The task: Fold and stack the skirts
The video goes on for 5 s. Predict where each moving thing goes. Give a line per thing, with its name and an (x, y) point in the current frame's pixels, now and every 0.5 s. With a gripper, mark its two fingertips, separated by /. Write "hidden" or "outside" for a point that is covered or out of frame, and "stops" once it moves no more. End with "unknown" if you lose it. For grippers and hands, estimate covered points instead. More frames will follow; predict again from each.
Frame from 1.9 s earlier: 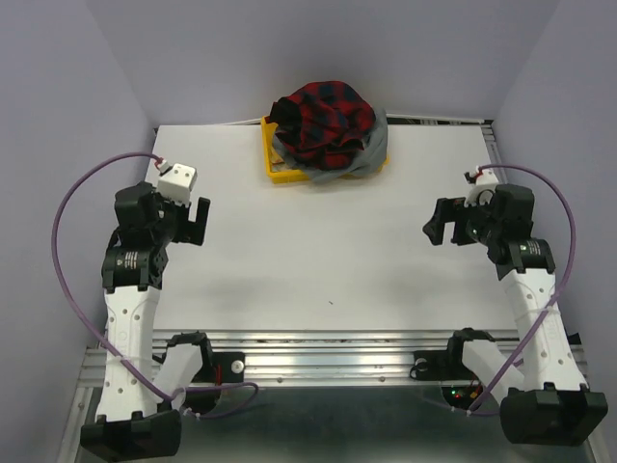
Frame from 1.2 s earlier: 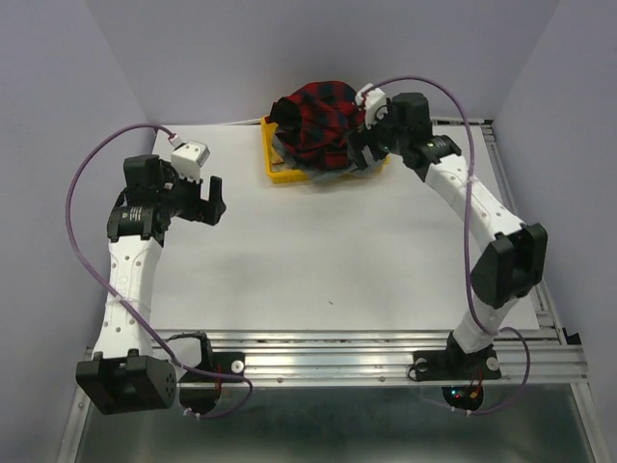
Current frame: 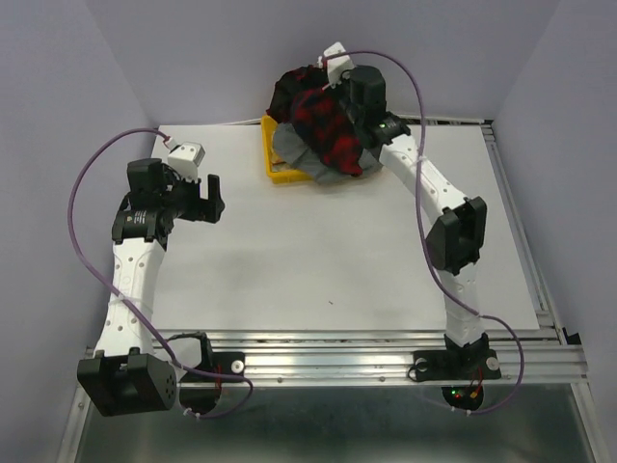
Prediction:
red plaid skirt: (319, 116) (355, 99) (431, 191) (389, 258) (400, 244) (399, 243) (399, 243) (362, 234) (329, 232) stops
robot's left gripper: (193, 198)/(224, 204) (186, 192)/(218, 199) (200, 185)/(228, 200) (234, 207)/(253, 228) (325, 238)/(330, 268) (398, 276)/(398, 307) (432, 276)/(438, 306) (353, 271)/(353, 271) (270, 233)/(284, 252) (291, 253)/(302, 280) (301, 273)/(315, 294)
robot's right gripper: (345, 83)/(345, 83) outside outside (411, 141)/(411, 141) (437, 156)/(461, 148) (453, 180)/(483, 175) (452, 186)/(481, 182) (451, 188)/(475, 184) (417, 235)/(430, 230) (375, 277)/(382, 269) (371, 268)/(379, 261)

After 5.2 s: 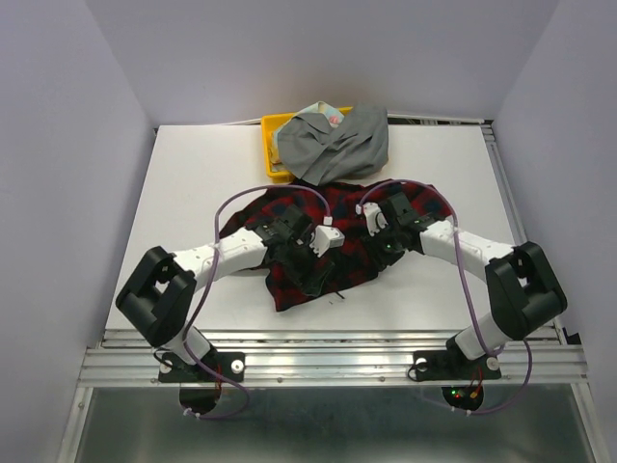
red plaid skirt: (331, 232) (330, 232) (324, 228) (311, 209) (323, 180) (317, 203) (344, 213) (326, 197) (334, 207) (323, 173) (324, 233)
robot's left gripper: (306, 276)/(319, 293) (306, 278)/(310, 282) (294, 259)/(294, 259) (248, 179)/(248, 180) (220, 126)/(236, 134) (219, 159)/(219, 159) (247, 164)/(247, 164) (246, 121)/(246, 121) (228, 160)/(228, 160) (212, 139)/(212, 139) (215, 213)/(215, 213)
robot's right gripper: (370, 267)/(379, 261) (362, 273)/(377, 259) (384, 260)/(384, 260) (420, 175)/(420, 175) (434, 125)/(434, 125) (455, 134)/(455, 134) (435, 124)/(435, 124) (419, 119)/(419, 119) (432, 139)/(432, 139) (441, 111)/(441, 111) (448, 166)/(448, 166)

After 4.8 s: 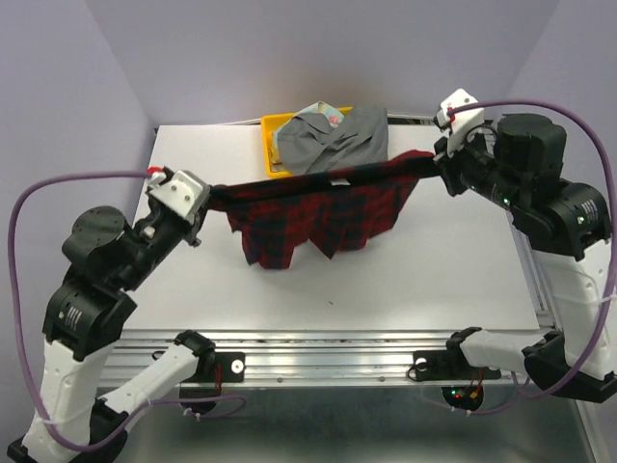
red plaid skirt: (317, 205) (331, 266) (317, 126) (317, 166) (323, 236) (321, 259) (319, 271) (319, 271) (315, 275) (328, 301) (327, 299)
robot's left gripper: (212, 187)/(212, 187) (224, 209)/(224, 209) (218, 83)/(218, 83) (234, 180)/(234, 180) (231, 254)/(241, 275) (230, 262)/(236, 297) (234, 235)/(244, 248) (243, 248)/(252, 254) (257, 233)/(265, 238) (286, 230)/(297, 242) (262, 229)/(275, 241)
robot's right gripper: (440, 155)/(440, 155) (430, 182)/(430, 182) (428, 64)/(428, 64) (411, 165)/(411, 165) (406, 271)/(418, 248) (406, 288)/(413, 255) (394, 250)/(405, 234) (411, 263)/(415, 254) (384, 317)/(383, 307) (357, 289)/(358, 278) (373, 283)/(374, 274)

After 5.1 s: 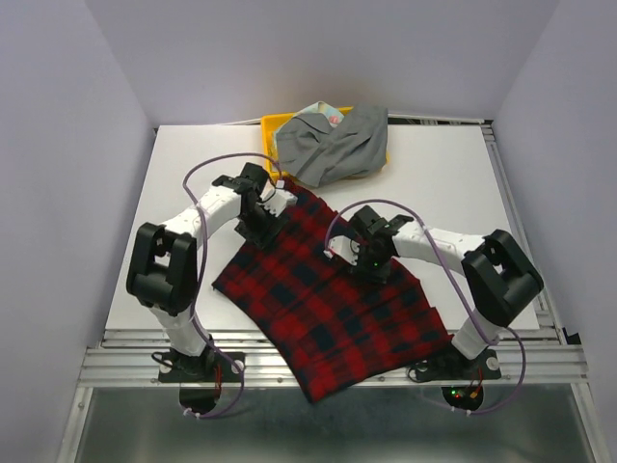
red plaid skirt: (327, 298) (308, 299) (314, 303) (311, 297) (311, 297) (311, 297) (311, 297) (314, 294) (318, 280) (314, 247) (312, 239)
robot's left gripper: (255, 243)/(268, 253) (270, 231)/(278, 237) (308, 232)/(317, 245) (275, 182)/(286, 198) (253, 202)/(263, 216) (249, 200)/(258, 214) (244, 205)/(254, 219) (255, 225)/(256, 227) (259, 202)/(260, 204) (252, 161)/(253, 163) (247, 175)/(248, 177)
robot's right gripper: (372, 284)/(374, 275) (344, 323)/(343, 313) (347, 339)/(345, 315) (368, 229)/(379, 203) (354, 208)/(367, 185) (343, 215)/(351, 192) (347, 220)/(349, 211) (350, 216)/(350, 216) (355, 192)/(355, 192) (364, 151)/(364, 151) (365, 166)/(365, 166)

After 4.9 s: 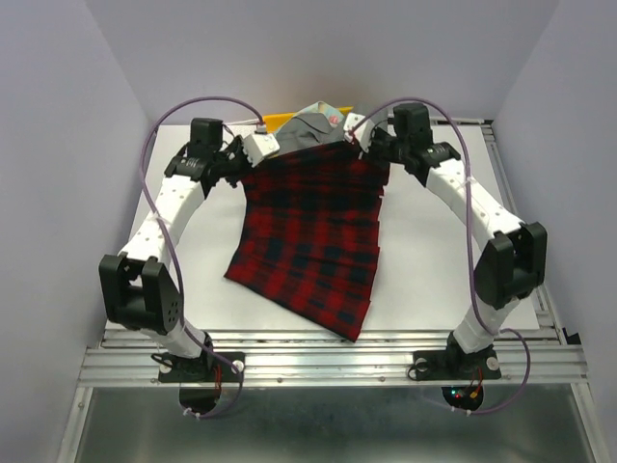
red plaid skirt: (312, 233) (310, 262) (311, 265) (310, 264) (309, 270) (309, 270) (311, 269) (338, 242) (351, 230) (356, 245) (360, 256)
robot's left gripper: (248, 167)/(249, 169) (242, 220)/(243, 222) (245, 251)/(245, 254) (242, 205)/(243, 207) (237, 251)/(238, 255) (233, 249)/(236, 279) (246, 236)/(251, 253) (272, 246)/(275, 264) (309, 236)/(313, 255) (336, 276)/(336, 283) (352, 280)/(359, 293)
robot's right gripper: (365, 150)/(365, 150) (358, 222)/(358, 222) (356, 244)/(356, 244) (356, 195)/(356, 195) (355, 254)/(355, 254) (345, 290)/(347, 257) (341, 292)/(346, 274) (375, 243)/(382, 229) (394, 220)/(409, 207) (421, 253)/(434, 250) (420, 226)/(430, 225)

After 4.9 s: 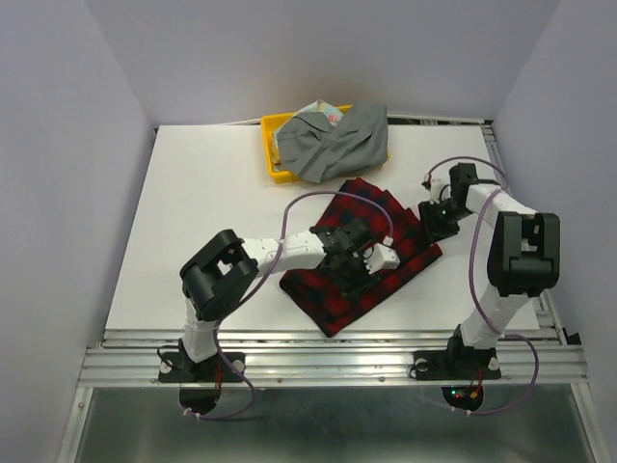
red plaid skirt: (361, 257) (359, 255) (358, 254) (356, 250) (363, 238) stops
robot's left gripper: (352, 288)/(357, 300) (355, 267)/(367, 284) (356, 270)/(366, 287) (358, 267)/(369, 283) (369, 252)/(384, 268) (374, 254)/(388, 267) (381, 264)/(381, 264) (385, 263)/(385, 263) (391, 268)/(391, 268) (385, 269)/(392, 275) (376, 236)/(388, 254)
robot's right gripper: (421, 243)/(431, 242) (421, 206)/(440, 209) (398, 275)/(409, 283) (399, 271)/(399, 271) (403, 249)/(415, 256) (396, 261)/(400, 264) (396, 264)/(396, 264) (395, 264)/(395, 264) (395, 265)/(395, 265) (396, 266)/(396, 266) (416, 236)/(423, 238)

